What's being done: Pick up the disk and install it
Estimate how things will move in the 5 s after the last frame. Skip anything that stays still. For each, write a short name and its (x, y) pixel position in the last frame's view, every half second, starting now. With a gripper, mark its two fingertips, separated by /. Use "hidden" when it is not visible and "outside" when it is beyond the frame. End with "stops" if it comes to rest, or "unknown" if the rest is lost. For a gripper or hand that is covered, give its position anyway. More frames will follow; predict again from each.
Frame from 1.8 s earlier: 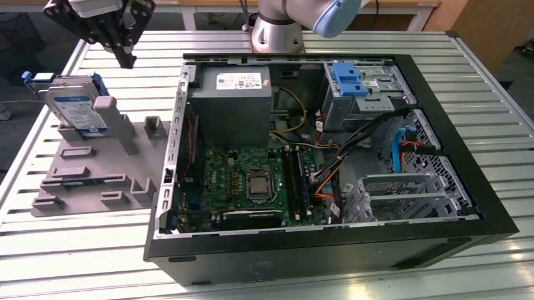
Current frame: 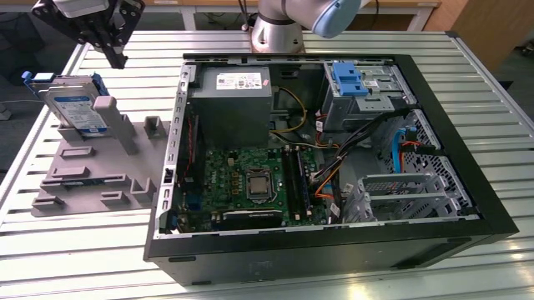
gripper: (124, 67)/(124, 67) (121, 67)/(121, 67) (118, 67)/(118, 67) (117, 67)/(117, 67) (116, 67)/(116, 67) (115, 67)/(115, 67) (114, 67)/(113, 67) (111, 67)/(111, 67) (109, 67)/(109, 67) stops

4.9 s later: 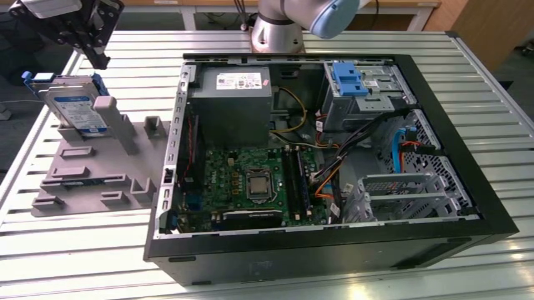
gripper: (106, 67)/(106, 67) (105, 67)/(104, 67) (103, 67)/(103, 67) (102, 68)/(101, 68) (100, 68)/(99, 68) (98, 68)/(97, 68) (96, 68)/(96, 68) (94, 68)/(93, 68) (92, 68)/(91, 68) (89, 69)/(89, 69) (87, 69)/(87, 69)

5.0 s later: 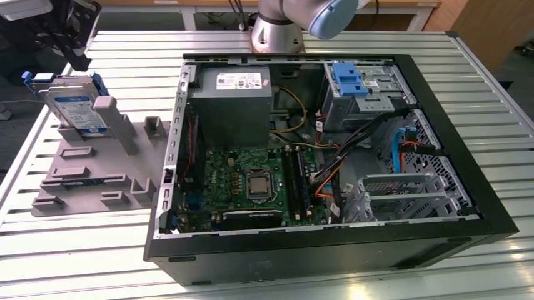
gripper: (87, 69)/(87, 69) (85, 69)/(85, 69) (83, 69)/(83, 69) (81, 69)/(81, 69) (80, 69)/(80, 69) (77, 69)/(77, 69) (75, 69)/(74, 69) stops

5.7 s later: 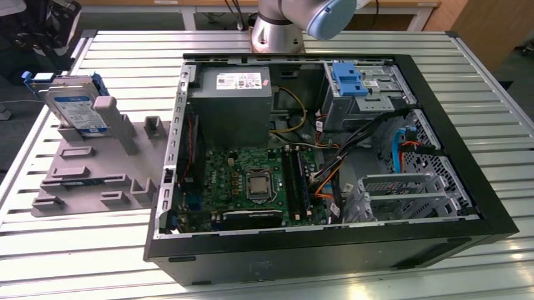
gripper: (70, 68)/(70, 68) (70, 68)/(69, 68) (69, 67)/(69, 67) (69, 67)/(68, 67) (68, 67)/(68, 67) (67, 67)/(67, 67) (67, 67)/(66, 67) (66, 68)/(65, 68) (64, 68)/(63, 68) (56, 65)/(56, 65) (45, 63)/(45, 63)

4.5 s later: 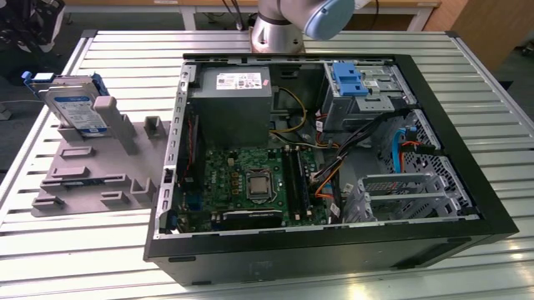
gripper: (56, 65)/(56, 65) (45, 63)/(45, 63) (36, 61)/(36, 61) stops

